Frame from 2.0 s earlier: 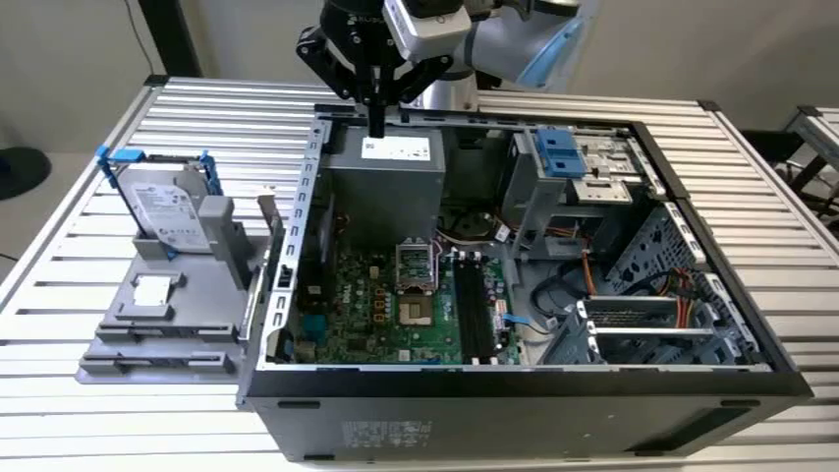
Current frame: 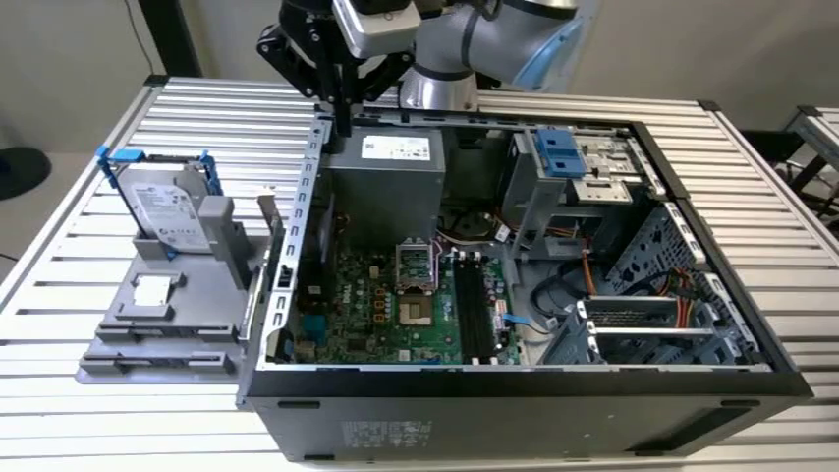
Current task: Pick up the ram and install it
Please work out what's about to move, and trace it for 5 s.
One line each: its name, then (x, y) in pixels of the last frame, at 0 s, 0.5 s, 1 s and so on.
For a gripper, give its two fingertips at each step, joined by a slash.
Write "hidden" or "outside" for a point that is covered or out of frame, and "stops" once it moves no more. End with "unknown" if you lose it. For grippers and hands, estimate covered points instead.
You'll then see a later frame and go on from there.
gripper: (348, 130)/(348, 130) (333, 129)/(333, 129) (316, 128)/(316, 128) (297, 127)/(297, 127) (275, 125)/(275, 125) (253, 124)/(253, 124) (230, 122)/(230, 122) (205, 121)/(205, 121) (181, 120)/(181, 120) (158, 119)/(158, 119) (150, 118)/(150, 118)

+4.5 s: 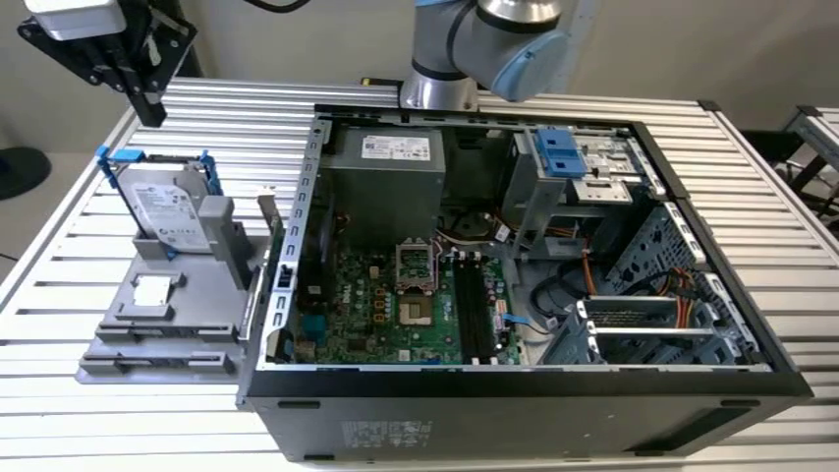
gripper: (158, 119)/(158, 119) (150, 118)/(150, 118) (142, 120)/(142, 120) (130, 128)/(130, 128) (122, 138)/(122, 138) (112, 154)/(112, 154) (100, 172)/(100, 172) (87, 191)/(87, 191) (73, 212)/(73, 212) (62, 228)/(62, 228) (60, 228)/(60, 228)

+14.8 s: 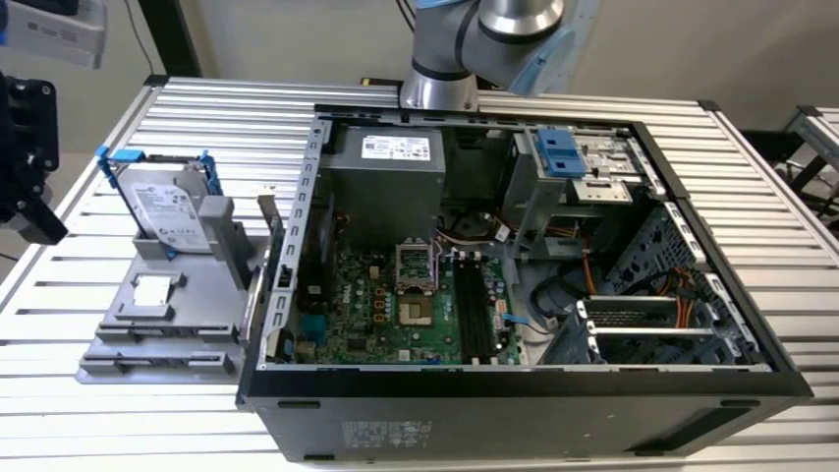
gripper: (50, 234)/(50, 234) (51, 234)/(51, 234) (51, 234)/(51, 234) (51, 234)/(51, 234) (51, 234)/(51, 234) (51, 234)/(51, 234) (53, 227)/(45, 239) (69, 180)/(5, 273) (68, 180)/(6, 273) (67, 180)/(4, 273) (68, 185)/(10, 278)

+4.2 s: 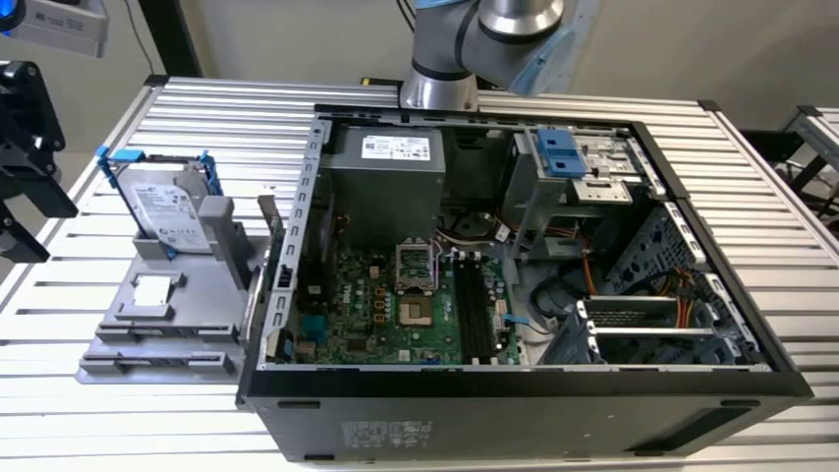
gripper: (68, 180)/(6, 273) (66, 182)/(6, 274) (69, 188)/(14, 281) (75, 197)/(22, 288) (76, 197)/(23, 289) (82, 205)/(31, 296) (87, 213)/(38, 303) (94, 220)/(48, 310) (105, 228)/(61, 316) (113, 234)/(71, 322) (121, 241)/(79, 328)

